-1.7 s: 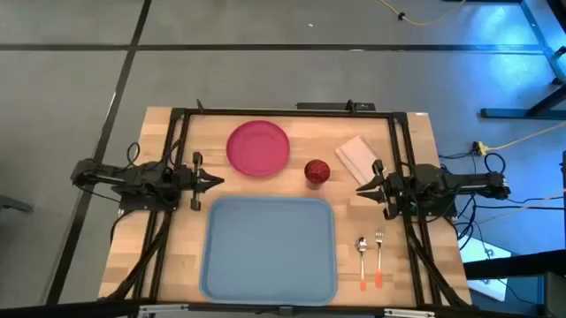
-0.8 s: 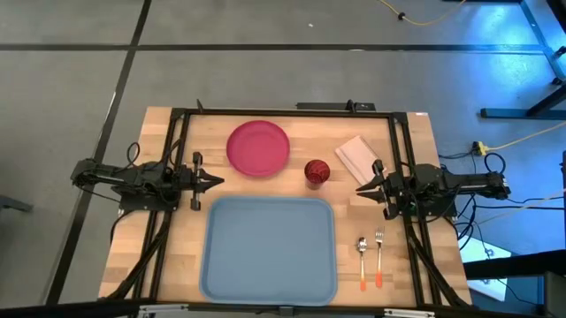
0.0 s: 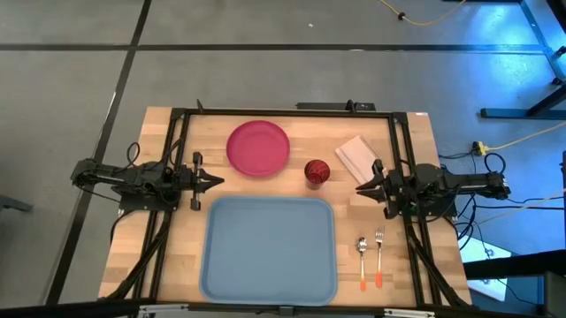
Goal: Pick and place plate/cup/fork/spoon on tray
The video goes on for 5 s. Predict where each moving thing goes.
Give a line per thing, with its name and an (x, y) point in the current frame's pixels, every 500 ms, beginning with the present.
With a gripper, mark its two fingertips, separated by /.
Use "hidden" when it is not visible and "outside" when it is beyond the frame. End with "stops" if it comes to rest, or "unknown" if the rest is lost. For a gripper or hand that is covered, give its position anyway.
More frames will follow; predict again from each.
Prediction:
robot's left gripper: (224, 180)/(224, 180) (224, 181)/(224, 181) (224, 171)/(224, 171) (215, 172)/(215, 172) (213, 161)/(213, 162) (237, 162)/(237, 162) (242, 149)/(242, 149) (238, 145)/(239, 145) (230, 142)/(233, 145) (227, 143)/(230, 145) (226, 146)/(229, 147)
robot's right gripper: (358, 192)/(357, 189) (362, 191)/(361, 188) (371, 174)/(371, 171) (368, 181)/(367, 178) (366, 181)/(366, 178) (365, 169)/(365, 166) (365, 169)/(365, 166) (361, 172)/(361, 169) stops

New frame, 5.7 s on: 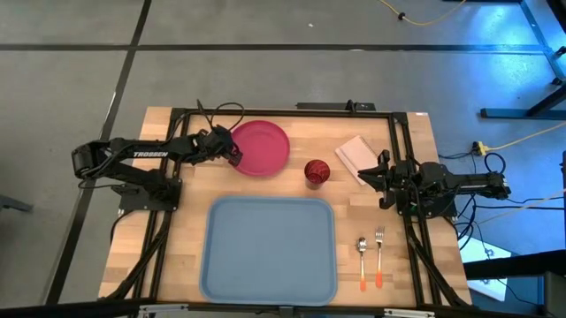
pink plate: (257, 148) (257, 148) (257, 148) (257, 148) (257, 148) (259, 149) (260, 154) (260, 156) (257, 157) (255, 167) (265, 205)
robot's left gripper: (229, 143)/(232, 145) (226, 141)/(231, 144) (228, 143)/(233, 146) (223, 148)/(229, 150) (224, 152)/(230, 154) (229, 155)/(235, 157) (230, 155)/(234, 156) (231, 152)/(232, 153) (230, 142)/(230, 142) (227, 142)/(227, 142) (241, 181)/(241, 181)

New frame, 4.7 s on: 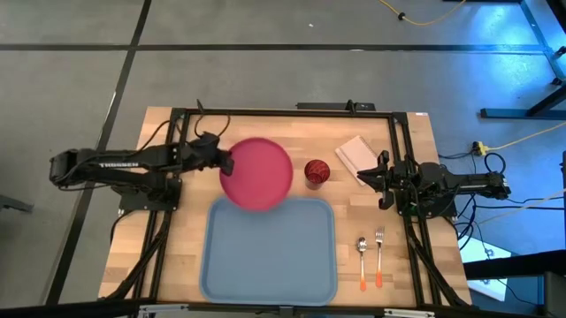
pink plate: (256, 174) (272, 225) (264, 246) (272, 248) (272, 252) stops
robot's left gripper: (232, 153)/(232, 153) (252, 199)/(253, 199) (254, 213)/(254, 213) (263, 215)/(263, 215) (264, 217)/(265, 217) (264, 215)/(265, 217) (264, 215)/(265, 217) (271, 204)/(271, 206) (283, 167)/(284, 169) (315, 173)/(315, 176) (314, 180)/(313, 183)

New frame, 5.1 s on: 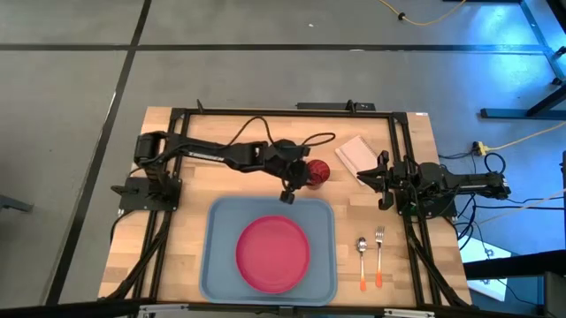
red translucent cup: (317, 174) (317, 174) (317, 174) (317, 174) (317, 174) (315, 174) (304, 177) (294, 179) (289, 179) (285, 178) (281, 177)
robot's left gripper: (317, 181)/(316, 184) (314, 179)/(314, 182) (304, 166)/(304, 169) (282, 170)/(282, 173) (262, 171)/(262, 174) (238, 173)/(239, 176) (231, 171)/(232, 174) (232, 179)/(232, 182) stops
robot's right gripper: (358, 176)/(357, 174) (357, 177)/(357, 174) (352, 178)/(352, 176) (345, 170)/(346, 168) (340, 173)/(341, 172) (332, 175)/(334, 174) (317, 175)/(319, 173) (303, 175)/(304, 172) (305, 187)/(306, 185) (297, 183)/(298, 181) (293, 171)/(294, 169)

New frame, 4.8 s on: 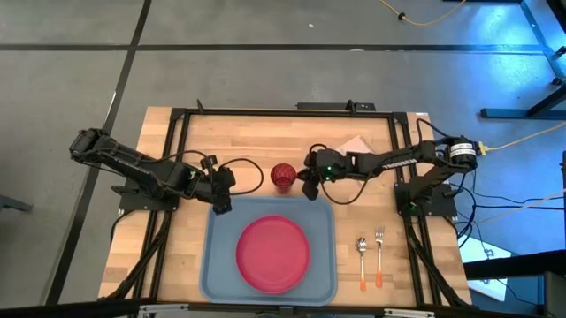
red translucent cup: (283, 178) (280, 177) (280, 177) (280, 177) (280, 177) (280, 176) (280, 176) (277, 168) (263, 168) (244, 190) (233, 207)
robot's left gripper: (232, 181)/(233, 184) (246, 171)/(247, 174) (256, 165)/(257, 168) (286, 168)/(287, 172) (284, 178)/(284, 185) (278, 185)/(276, 192) (279, 183)/(277, 189) (278, 178)/(277, 182) (273, 173)/(273, 174) (245, 207)/(245, 207) (234, 221)/(234, 222)
robot's right gripper: (296, 177)/(297, 175) (299, 158)/(300, 155) (343, 163)/(344, 161) (347, 171)/(348, 169) stops

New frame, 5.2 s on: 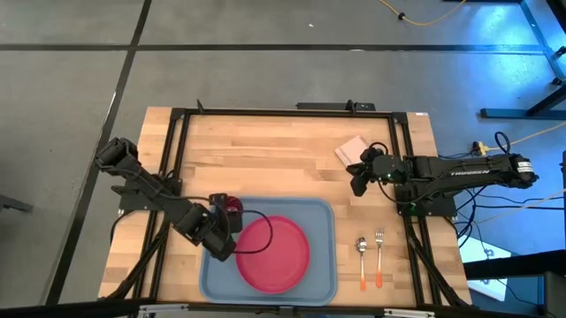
robot's left gripper: (234, 222)/(234, 223) (232, 226)/(232, 226) (233, 231)/(233, 232) (234, 229)/(234, 231) (235, 226)/(235, 229) (236, 223)/(237, 227) (236, 223)/(237, 228) (237, 222)/(239, 227) (242, 221)/(243, 226) (255, 200)/(257, 206) (226, 174)/(228, 179)

